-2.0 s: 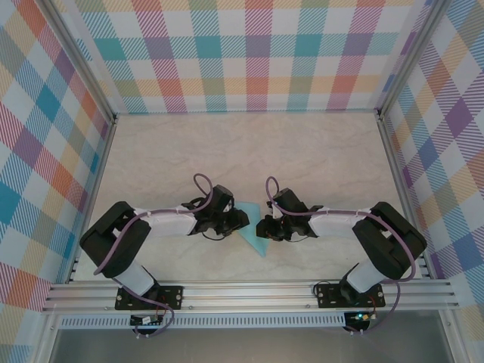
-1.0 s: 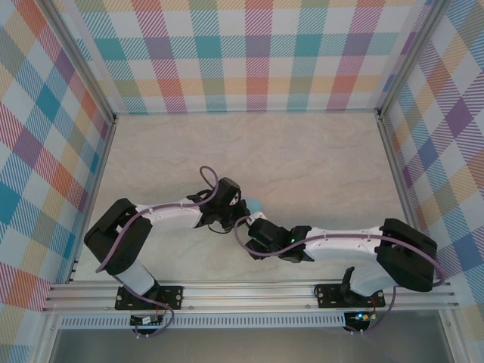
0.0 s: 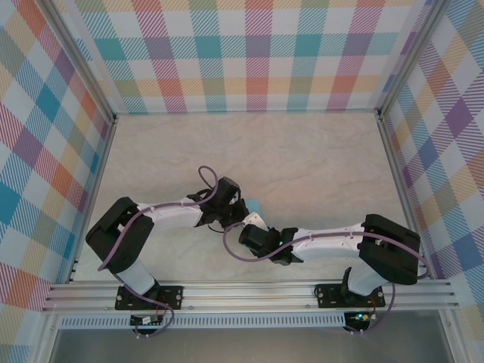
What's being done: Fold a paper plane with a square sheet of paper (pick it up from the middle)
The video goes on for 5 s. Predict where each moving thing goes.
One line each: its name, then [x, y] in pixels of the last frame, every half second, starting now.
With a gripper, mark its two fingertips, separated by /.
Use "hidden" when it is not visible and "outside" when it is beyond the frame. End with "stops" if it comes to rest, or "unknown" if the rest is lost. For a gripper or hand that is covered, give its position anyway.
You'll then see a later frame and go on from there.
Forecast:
robot's left gripper: [249, 219]/[249, 219] [249, 219]/[249, 219] [249, 219]/[249, 219] [237, 213]/[248, 208] [239, 214]/[246, 210] [252, 219]/[259, 216] [259, 218]/[266, 216] stops
robot's right gripper: [256, 239]/[262, 234] [254, 238]/[261, 233] [257, 235]/[257, 235] [254, 233]/[254, 233] [261, 235]/[261, 235] [263, 233]/[263, 233] [263, 233]/[265, 233] [267, 234]/[276, 236] stops

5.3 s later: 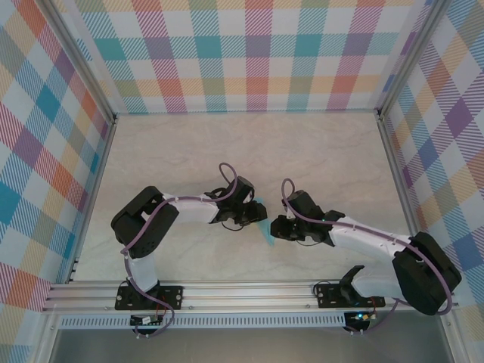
robot's right gripper: [271, 231]/[274, 232] [262, 236]/[263, 236] [265, 238]/[266, 238] [268, 240]/[269, 240] [275, 245]/[277, 246] [269, 229]/[281, 232] [266, 230]/[281, 232] [270, 231]/[280, 232] [268, 227]/[281, 229] [266, 225]/[276, 226] [267, 226]/[273, 226]

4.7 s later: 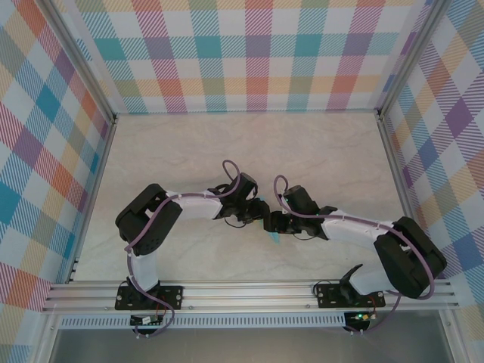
robot's left gripper: [263, 218]/[269, 216] [264, 218]/[269, 216] [262, 210]/[272, 208] [260, 208]/[269, 206] [258, 206]/[267, 204] [258, 201]/[267, 199] [247, 183]/[256, 181] [258, 195]/[265, 194] [260, 209]/[265, 209] stops
robot's right gripper: [265, 224]/[274, 225] [269, 226]/[271, 226] [269, 226]/[270, 226] [269, 226]/[269, 226] [269, 226]/[270, 226] [269, 226]/[269, 226] [269, 226]/[269, 226] [269, 226]/[270, 226] [272, 228]/[275, 229] [262, 227]/[263, 228] [261, 230]/[263, 231]

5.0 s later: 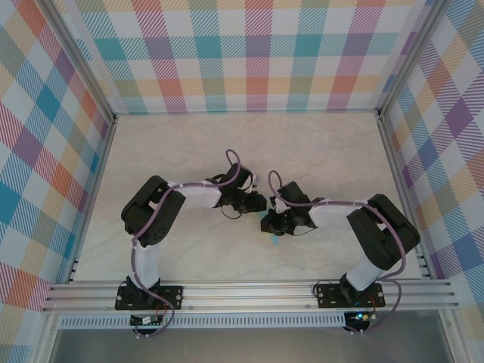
robot's left gripper: [260, 209]/[265, 208] [260, 209]/[265, 208] [260, 209]/[265, 208] [260, 209]/[265, 208] [260, 208]/[266, 208] [255, 198]/[261, 197] [254, 206]/[260, 205] [256, 203]/[261, 202] [255, 198]/[261, 196] [252, 195]/[258, 194] [246, 192]/[252, 190]
robot's right gripper: [261, 230]/[263, 231] [267, 237]/[270, 238] [275, 241]/[279, 242] [267, 223]/[271, 224] [267, 226]/[268, 227] [267, 226]/[268, 227] [267, 226]/[268, 227] [265, 226]/[267, 227] [265, 227]/[266, 227] [265, 229]/[266, 229] [264, 232]/[266, 232]

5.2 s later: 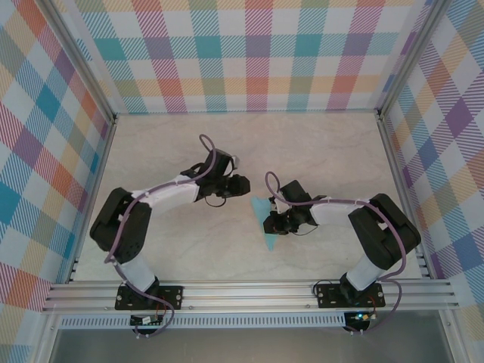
light blue folded paper: [265, 219] [266, 220] [267, 223] [268, 225] [268, 225] [267, 225] [267, 225] [265, 223] [262, 222] [260, 219] [262, 208]
robot's left gripper: [242, 190]/[249, 189] [247, 207]/[254, 206] [247, 210]/[255, 209] [250, 219]/[265, 219] [255, 221]/[271, 221] [257, 221]/[257, 221] [254, 221]/[255, 221] [253, 222]/[253, 222] [251, 222]/[251, 222] [248, 221]/[253, 220] [222, 209]/[232, 207]
robot's right gripper: [264, 232]/[266, 232] [264, 231]/[266, 232] [269, 225]/[275, 226] [291, 224]/[301, 227] [284, 227]/[300, 232] [276, 228]/[293, 233] [266, 225]/[280, 229] [261, 228]/[271, 231] [257, 227]/[265, 228] [261, 227]/[262, 227] [265, 210]/[266, 210]

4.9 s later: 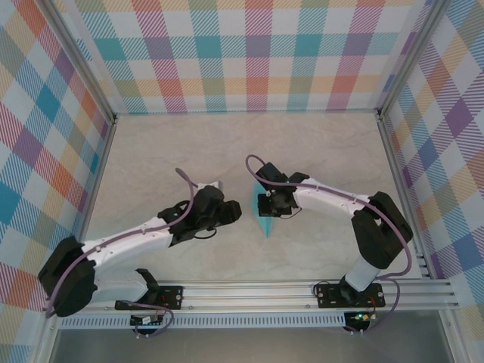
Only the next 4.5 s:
robot's left gripper: [228, 211]/[238, 209] [199, 216]/[210, 212] [194, 217]/[205, 213] [191, 218]/[203, 215] [173, 214]/[186, 210] [141, 207]/[160, 198] [137, 196]/[161, 189] [147, 184]/[171, 181] [152, 181]/[177, 178] [152, 180]/[177, 177]
robot's right gripper: [265, 212]/[266, 212] [263, 218]/[268, 217] [261, 218]/[264, 217] [262, 218]/[263, 218] [259, 218]/[264, 217] [254, 192]/[275, 189] [323, 191]/[351, 193] [314, 182]/[339, 180] [320, 174]/[345, 174] [318, 174]/[343, 173]

